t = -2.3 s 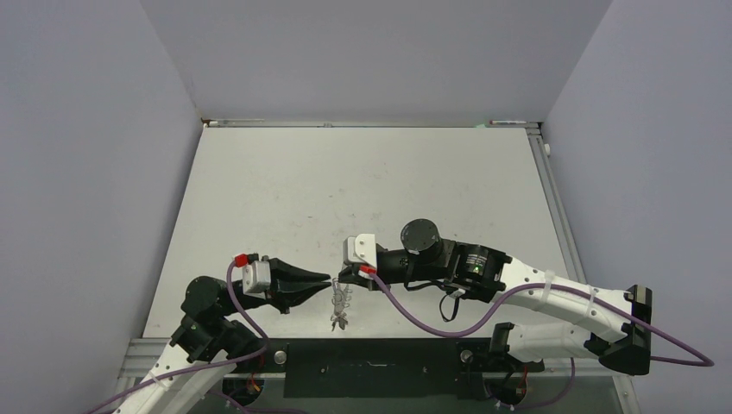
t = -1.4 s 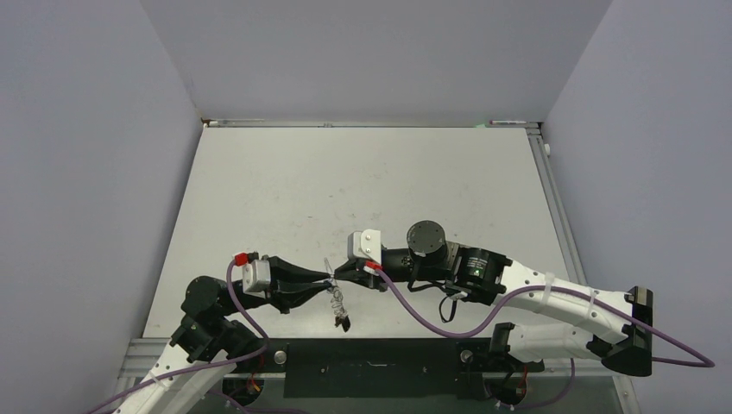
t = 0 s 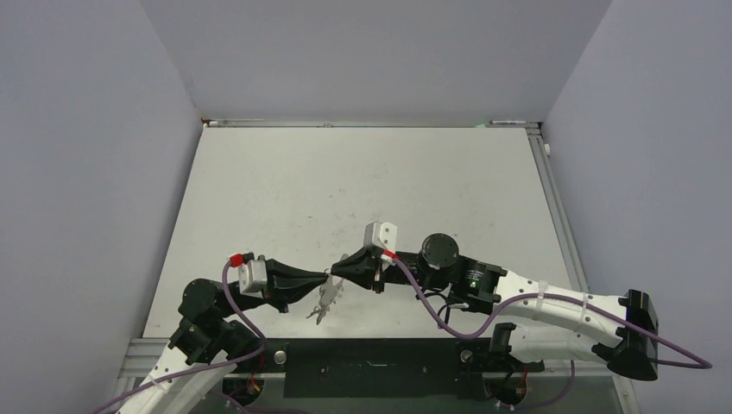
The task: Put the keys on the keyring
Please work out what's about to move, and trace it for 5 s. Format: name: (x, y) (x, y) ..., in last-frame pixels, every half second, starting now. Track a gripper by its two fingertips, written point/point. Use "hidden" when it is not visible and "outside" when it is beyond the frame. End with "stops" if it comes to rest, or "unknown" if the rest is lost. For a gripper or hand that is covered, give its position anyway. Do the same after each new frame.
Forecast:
key with red tag: (319, 316) (338, 313) (348, 312) (337, 315) (328, 316) (330, 318) (330, 320) (337, 320) (338, 314) (327, 316) (328, 309)
key with black tag: (317, 313) (341, 317) (345, 319) (336, 316) (322, 316) (326, 319) (329, 322) (333, 321) (335, 316) (328, 317) (329, 309)
robot's left gripper: (328, 274)/(328, 277) (326, 270)/(328, 279) (321, 266)/(325, 280) (319, 267)/(321, 275) (322, 272)/(323, 275) (324, 274)/(324, 277) (324, 274)/(325, 277) (324, 274)/(325, 276) (324, 274)/(325, 276) (323, 270)/(325, 277) (317, 260)/(325, 284)
robot's right gripper: (331, 270)/(332, 266) (327, 266)/(327, 263) (326, 269)/(327, 265) (326, 275)/(327, 271) (325, 277)/(326, 273) (326, 276)/(328, 258) (331, 286)/(330, 273) (331, 284)/(330, 274) (327, 278)/(327, 270) (327, 276)/(327, 272) (327, 266)/(327, 261)

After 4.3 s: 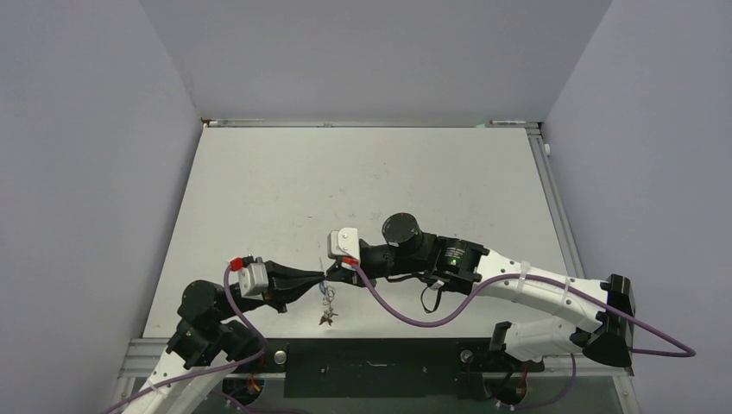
large flat metal keyring: (325, 287) (325, 280) (326, 274) (327, 270) (325, 268) (324, 270) (326, 271) (328, 274) stops
key with blue tag: (323, 287) (323, 281) (323, 275) (322, 271) (321, 270) (319, 270) (315, 269) (316, 268) stops
key with red tag: (326, 319) (327, 312) (329, 306) (334, 302) (337, 299) (340, 301) (332, 304) (336, 305) stops
key with black tag: (327, 320) (328, 312) (330, 306) (333, 303) (335, 300) (337, 302) (330, 306) (333, 308) stops
robot's right gripper: (327, 277)/(326, 272) (327, 270)/(327, 266) (328, 265)/(328, 260) (328, 259)/(328, 255) (325, 258)/(325, 253) (323, 260)/(323, 255) (325, 262)/(325, 257) (330, 269)/(330, 265) stops

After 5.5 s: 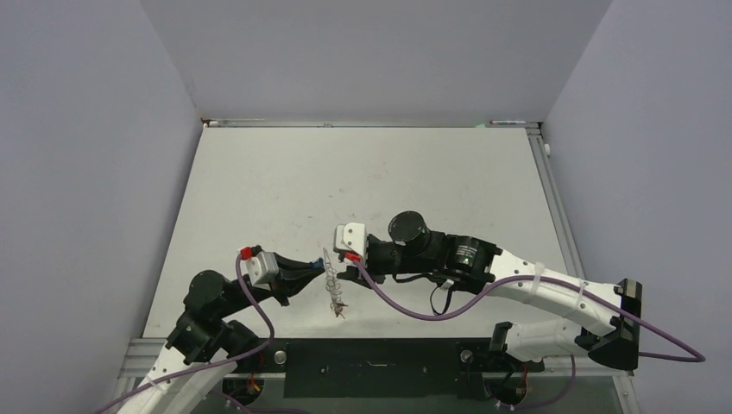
large flat metal keyring: (332, 278) (327, 264) (343, 233) (380, 188) (393, 240) (392, 266) (388, 264) (383, 261) (388, 260) (393, 258) (395, 258)
key with blue tag: (319, 263) (319, 242) (338, 218) (380, 178) hidden hidden hidden (347, 261) stops
key with red tag: (341, 308) (335, 283) (354, 240) (393, 180) (420, 248) (427, 285) (424, 285) (422, 285) hidden (423, 280) (421, 279)
key with black tag: (339, 311) (334, 281) (342, 256) hidden (375, 294) (374, 292) (372, 290) (371, 287) hidden hidden hidden
robot's left gripper: (323, 265)/(324, 267) (320, 245)/(322, 247) (330, 235)/(332, 236) (375, 187)/(377, 188) (364, 281)/(366, 283) (350, 274)/(352, 276) (339, 263)/(342, 264) (308, 237)/(339, 243) (266, 232)/(304, 233) stops
robot's right gripper: (338, 275)/(339, 258) (364, 262)/(371, 242) (375, 259)/(385, 240) (403, 238)/(417, 222) (426, 232)/(441, 218) (411, 235)/(426, 221) (395, 239)/(410, 226) (376, 253)/(390, 241) (361, 271)/(375, 260) (354, 293)/(364, 286) (363, 287)/(372, 283)

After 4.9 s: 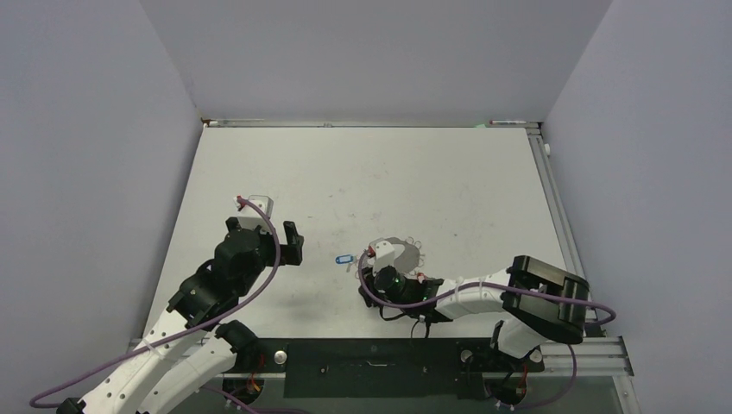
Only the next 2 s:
robot's right gripper: (361, 289)/(369, 285) (385, 290)/(395, 286) (382, 268)/(407, 259) (401, 230)/(431, 223) (426, 219)/(456, 217)

